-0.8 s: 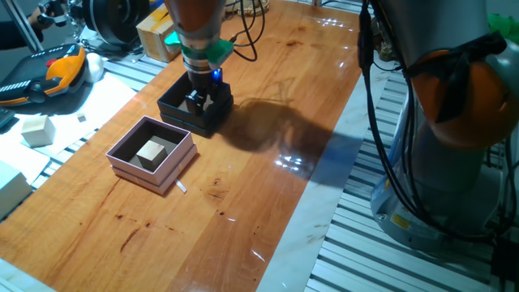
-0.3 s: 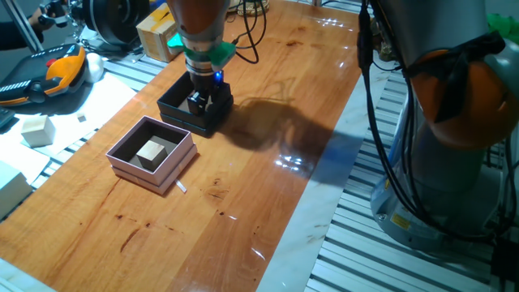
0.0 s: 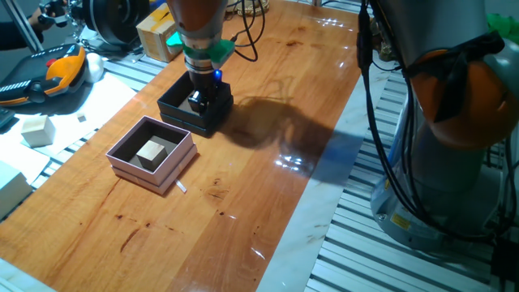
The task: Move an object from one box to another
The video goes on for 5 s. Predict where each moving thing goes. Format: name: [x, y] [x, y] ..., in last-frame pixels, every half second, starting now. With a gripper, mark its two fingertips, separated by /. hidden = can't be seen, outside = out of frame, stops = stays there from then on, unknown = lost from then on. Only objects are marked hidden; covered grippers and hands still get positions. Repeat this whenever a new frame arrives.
small wooden cube: [199, 105] [201, 104] [200, 98] [194, 92] [184, 89] [177, 93] [175, 95] [174, 96] [162, 102] [151, 118] [147, 133]
gripper: [201, 115]/[211, 103] [204, 113]/[209, 107] [200, 105]/[206, 98] [191, 94]/[197, 88] [177, 87]/[184, 80] [170, 94]/[177, 87] [169, 95]/[176, 88] [169, 95]/[176, 88] [161, 96]/[169, 89] [145, 116]/[153, 109] [138, 135]/[146, 126]

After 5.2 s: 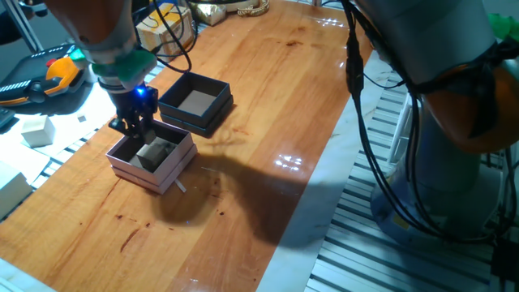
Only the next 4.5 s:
gripper: [140, 136]/[148, 128] [141, 143]/[149, 135] [141, 145]/[149, 137] [142, 145]/[150, 137] [143, 146]/[151, 138] [138, 146]/[155, 131] [141, 130]/[157, 116] [152, 104]/[158, 99] [161, 89]/[161, 89] [164, 82]/[164, 82]

